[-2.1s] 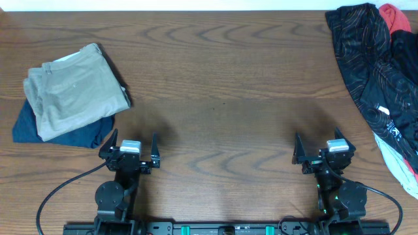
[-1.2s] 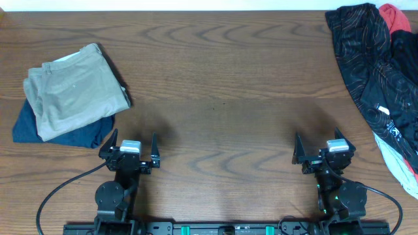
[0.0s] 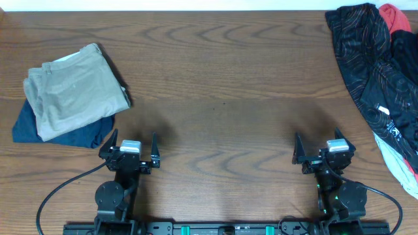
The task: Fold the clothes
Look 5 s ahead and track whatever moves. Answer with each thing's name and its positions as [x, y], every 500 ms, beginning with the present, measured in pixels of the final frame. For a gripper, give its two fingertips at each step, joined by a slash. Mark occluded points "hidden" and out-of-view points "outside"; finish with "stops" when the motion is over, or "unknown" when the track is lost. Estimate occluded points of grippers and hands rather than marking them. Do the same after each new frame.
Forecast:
robot's left gripper: [119, 130]/[154, 135] [119, 130]/[154, 135] [119, 130]/[154, 135] [119, 131]/[154, 135] [121, 140]/[156, 143] [125, 138]/[159, 139] [128, 140]/[161, 140] stops
robot's right gripper: [298, 133]/[334, 129] [298, 133]/[334, 129] [298, 133]/[334, 129] [297, 134]/[332, 128] [295, 134]/[330, 129] [297, 111]/[329, 110] [333, 75]/[360, 81] [365, 96]/[384, 104] [360, 98]/[381, 106] [359, 98]/[378, 106] [366, 100]/[371, 102]

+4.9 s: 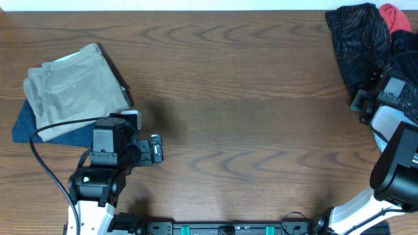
black printed jersey: [382, 75] [382, 75] [375, 73] [349, 70] [337, 73] [335, 74] [335, 74] [330, 74] [306, 70] [276, 71] [243, 76]
robot's left gripper: [129, 140]/[161, 140] [129, 140]/[161, 140] [129, 140]/[161, 140] [129, 140]/[162, 140] [129, 140]/[162, 139] [146, 138]/[174, 132] [187, 140]/[212, 136] [226, 132]/[245, 132] [208, 108]/[209, 108] [121, 75]/[142, 60] [196, 105]/[220, 101]
robot's right gripper: [364, 99]/[373, 103] [366, 100]/[366, 100] [342, 69]/[342, 69] [238, 105]/[238, 105] [212, 122]/[224, 115] [264, 106]/[296, 105] [296, 112]/[328, 119] [298, 112]/[330, 120] [302, 112]/[334, 121] [306, 112]/[338, 121] [305, 112]/[337, 121]

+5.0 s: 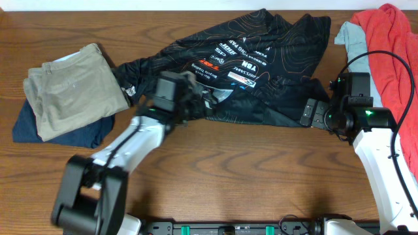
black printed jersey: [243, 76] [243, 76] [243, 76] [239, 78] [236, 78] [234, 78] [233, 78] [236, 81] [240, 85] stops
robot's left gripper: [196, 105]/[220, 101] [211, 112]/[236, 112] [207, 118]/[216, 118] [189, 120]/[207, 115] [186, 122]/[205, 117] [182, 125]/[203, 121] [181, 128]/[202, 123] [180, 131]/[202, 126] [194, 143]/[219, 140] [224, 156]/[250, 155] [244, 156]/[259, 154]
robot's right gripper: [305, 112]/[337, 121] [300, 113]/[331, 121] [283, 111]/[307, 112] [269, 116]/[287, 113] [258, 121]/[278, 115] [256, 130]/[272, 123] [261, 134]/[261, 134] [240, 163]/[243, 160] [259, 140]/[266, 138] [280, 128]/[289, 127] [280, 128]/[289, 127]

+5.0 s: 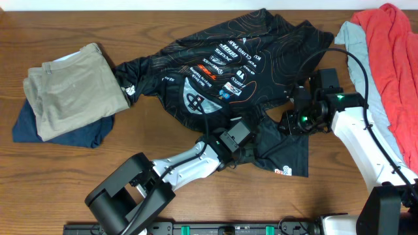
black printed jersey: [238, 85] [234, 85] [223, 89] [217, 91] [217, 91] [217, 91] [219, 94] [229, 105] [238, 117] [245, 121] [239, 81]
robot's left gripper: [244, 156]/[259, 154] [242, 154]/[243, 154] [182, 154]/[182, 154] [165, 153]/[165, 153] [164, 152]/[165, 152] [165, 151]/[165, 151] [167, 149]/[168, 148] [175, 118]/[176, 118] [113, 99]/[114, 99] [92, 83]/[93, 82] outside
robot's right gripper: [280, 128]/[289, 127] [283, 127]/[292, 127] [299, 126]/[313, 128] [309, 118]/[326, 123] [314, 102]/[329, 110] [317, 94]/[324, 97] [317, 108]/[317, 108] [348, 85]/[348, 85] [417, 72]/[417, 72] outside [390, 4]/[390, 4]

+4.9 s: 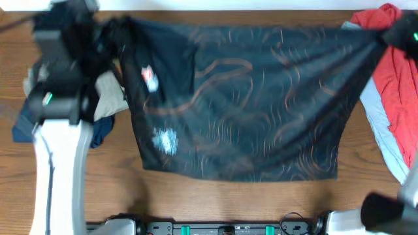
black printed jersey: [241, 96] [229, 20] [245, 27] [244, 86] [239, 98] [237, 91] [236, 79] [236, 76] [236, 76] [243, 80] [241, 94]
robot's left gripper: [128, 13]/[128, 13] outside [130, 38]/[131, 38] [160, 140]/[161, 140] [160, 176]/[161, 176] [156, 153]/[156, 152] [151, 91]/[152, 90] [147, 93]/[163, 85] [143, 116]/[162, 106] [140, 119]/[157, 110] [149, 127]/[150, 127]
robot's right gripper: [394, 21]/[394, 21] outside [406, 34]/[406, 34] [357, 120]/[357, 120] [358, 146]/[358, 146] [369, 133]/[369, 133] [360, 89]/[360, 89] [332, 69]/[347, 79] [334, 97]/[350, 106] [346, 105]/[349, 107] [348, 119]/[348, 119]

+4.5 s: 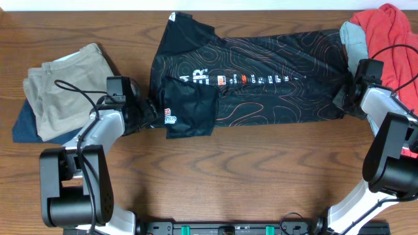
black printed jersey: [243, 80] [241, 94] [239, 107] [238, 121] stops
robot's left gripper: [140, 119]/[157, 110] [149, 127]/[150, 127] [135, 158]/[135, 157] [125, 160]/[130, 157] [127, 157]/[135, 153] [165, 154]/[179, 154] [193, 166]/[208, 171] [201, 172]/[205, 174] [195, 170]/[196, 171] [205, 138]/[219, 143] [176, 126]/[199, 128]
robot's right gripper: [346, 105]/[349, 107] [348, 119]/[348, 119] [345, 149]/[345, 149] [343, 152]/[350, 155] [336, 129]/[363, 148] [316, 124]/[342, 139] [314, 123]/[340, 138] [314, 123]/[340, 138] [314, 123]/[340, 138] [314, 123]/[340, 138] [312, 120]/[337, 133]

